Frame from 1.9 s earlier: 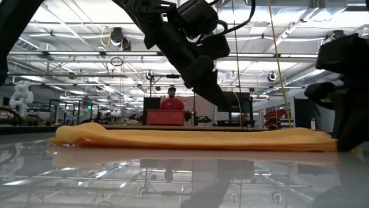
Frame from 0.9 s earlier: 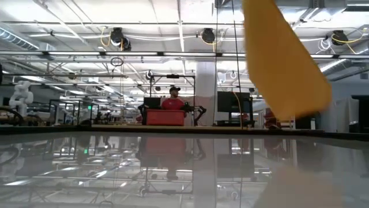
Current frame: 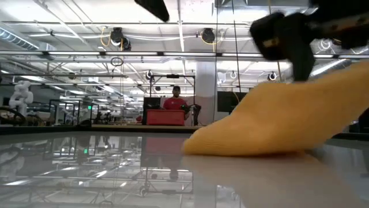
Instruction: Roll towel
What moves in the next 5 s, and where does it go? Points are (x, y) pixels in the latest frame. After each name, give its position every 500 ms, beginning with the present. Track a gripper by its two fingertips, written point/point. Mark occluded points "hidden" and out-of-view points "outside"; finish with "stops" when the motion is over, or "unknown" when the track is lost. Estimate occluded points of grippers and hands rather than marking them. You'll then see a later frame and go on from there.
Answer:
orange towel: (284, 120) (290, 137) (294, 147) (287, 143) (282, 140) (283, 140) (284, 140) (284, 140) (285, 135) (282, 141) (279, 142)
robot's left gripper: (169, 22)/(169, 19) (213, 102)/(213, 106) (236, 121)/(235, 125) (211, 123)/(213, 130) (215, 118)/(219, 121) (228, 137)/(230, 142) (230, 138)/(232, 143) (230, 138)/(233, 143) (225, 136)/(228, 142) (221, 135)/(223, 140) (218, 127)/(219, 134)
robot's right gripper: outside/(302, 83) outside/(326, 49) (317, 133)/(298, 126) (264, 135)/(263, 129) (260, 116)/(259, 113) (283, 124)/(273, 126) (278, 129)/(273, 129) (279, 142)/(274, 141) (276, 120)/(276, 120) (366, 74)/(348, 81) (327, 84)/(308, 89)

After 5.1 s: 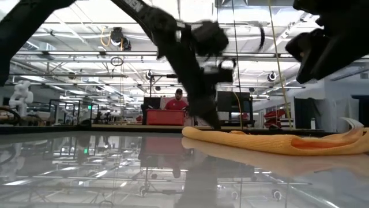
orange towel: (278, 142) (278, 142) (266, 140) (198, 136) (198, 136) (195, 136) (186, 136) (200, 136) (204, 136) stops
robot's left gripper: (221, 118)/(222, 125) (216, 119)/(217, 125) (210, 132)/(210, 139) (197, 115)/(193, 124) (201, 109)/(196, 113) (174, 140)/(163, 146) (141, 135)/(125, 141) (137, 130)/(121, 136) (141, 112)/(126, 118) (142, 111)/(127, 115) (139, 111)/(124, 115)
robot's right gripper: (312, 78)/(300, 82) (313, 126)/(302, 124) (299, 153)/(286, 151) (273, 130)/(262, 128) (269, 102)/(267, 98) (269, 126)/(267, 122) (284, 143)/(281, 141) (314, 121)/(305, 125) (303, 117)/(297, 115) (303, 140)/(297, 137) (300, 142)/(300, 142)

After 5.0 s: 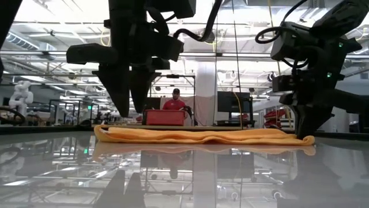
orange towel: (204, 136) (213, 133) stops
robot's left gripper: (139, 111)/(124, 115) (129, 111)/(114, 114) (130, 116)/(112, 118) (133, 134)/(118, 137) (129, 135)/(128, 136) (150, 133)/(142, 136) (148, 139)/(145, 140) (137, 140)/(133, 141) (135, 135)/(129, 138) (140, 131)/(135, 133) (140, 135)/(136, 137)
robot's right gripper: (300, 142)/(300, 142) (285, 102)/(285, 103) (285, 100)/(285, 100) (285, 99)/(285, 99) (285, 99)/(285, 99) (285, 100)/(285, 100) (285, 100)/(285, 100) (288, 101)/(288, 101) stops

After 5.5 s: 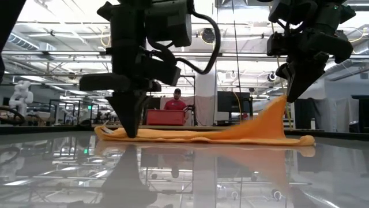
orange towel: (212, 132) (211, 129) (209, 130) (208, 134) (206, 134) (206, 136) stops
robot's left gripper: (133, 135)/(133, 135) (129, 119)/(129, 119) (122, 118)/(122, 118) (118, 120)/(118, 120) (107, 116)/(107, 116) (108, 129)/(108, 129) (103, 137)/(103, 137) (107, 138)/(104, 139) (112, 109)/(101, 112) (167, 119)/(162, 123) (153, 134)/(147, 139)
robot's right gripper: (290, 102)/(290, 102) (294, 99)/(294, 99) (316, 105)/(316, 105) (333, 142)/(333, 142) (327, 138)/(327, 138) (331, 137)/(331, 137) outside/(348, 138) (302, 109)/(287, 108) (307, 145)/(298, 143) (314, 148)/(307, 146) (321, 150)/(313, 148)

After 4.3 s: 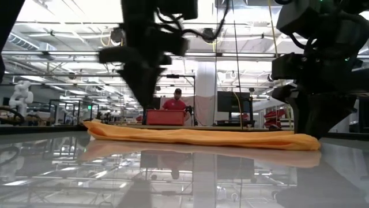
orange towel: (202, 138) (205, 138) (212, 138) (217, 138) (218, 139) (229, 140) (232, 141) (232, 141) (234, 142) (219, 141) (219, 141)
robot's left gripper: (152, 104)/(145, 108) (154, 135)/(149, 140) (167, 116)/(163, 119) (154, 124)/(151, 128) (153, 133)/(150, 138) (180, 116)/(177, 123) (180, 107)/(177, 114) (173, 125)/(170, 130) (185, 132)/(180, 140) (185, 123)/(177, 130) (176, 112)/(167, 119)
robot's right gripper: (310, 147)/(303, 145) (320, 150)/(313, 148) (322, 137)/(314, 135) (297, 125)/(291, 124) (302, 147)/(296, 146) (293, 123)/(286, 126) (316, 132)/(305, 133) (316, 138)/(305, 137) (290, 161)/(279, 160) (254, 137)/(246, 137) (297, 92)/(278, 91)

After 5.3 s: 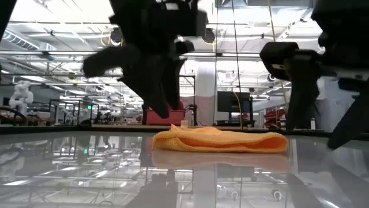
orange towel: (219, 141) (219, 141) (219, 141) (219, 142) (216, 142) (214, 142) (214, 142) (216, 139) (220, 131) stops
robot's left gripper: (177, 107)/(167, 115) (173, 88)/(160, 98) (165, 82)/(155, 93) (155, 92)/(139, 106) (191, 86)/(187, 91) (257, 39)/(267, 27) (287, 17)/outside (227, 96)/(236, 88) (187, 126)/(188, 131) (163, 141)/(157, 151) (194, 147)/(199, 152)
robot's right gripper: (322, 144)/(286, 129) (294, 136)/(269, 120) (297, 152)/(272, 131) (295, 152)/(270, 131) (273, 149)/(254, 132) (272, 155)/(257, 141) (271, 153)/(264, 147) (270, 152)/(270, 152) (268, 117)/(268, 117) (258, 118)/(258, 118) (254, 124)/(254, 124)

